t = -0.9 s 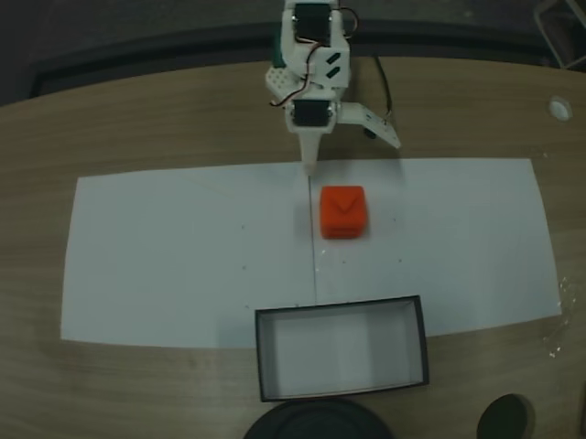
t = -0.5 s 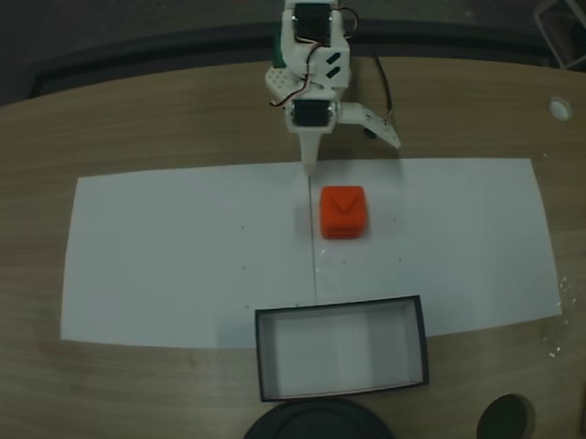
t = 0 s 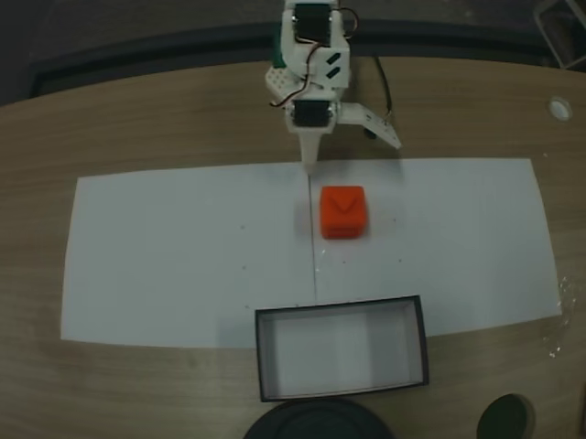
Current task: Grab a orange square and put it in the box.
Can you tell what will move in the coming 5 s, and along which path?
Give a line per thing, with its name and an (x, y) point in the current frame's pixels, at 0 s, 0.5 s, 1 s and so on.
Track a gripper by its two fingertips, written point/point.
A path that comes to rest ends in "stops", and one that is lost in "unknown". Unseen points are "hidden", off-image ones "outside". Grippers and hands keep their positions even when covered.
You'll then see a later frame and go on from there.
orange cube: (343, 212) (343, 212) (343, 212) (343, 212) (343, 211) (359, 219) (397, 243) (338, 337) (296, 348) stops
gripper: (309, 190)/(309, 190) (315, 173)/(307, 170) (367, 178)/(349, 142) (357, 213)/(344, 166) (348, 221)/(339, 173) (350, 234)/(346, 214) (422, 262)/(409, 250) (354, 375)/(352, 349) (369, 342)/(363, 297) (422, 54)/(422, 55) (335, 45)/(335, 45)

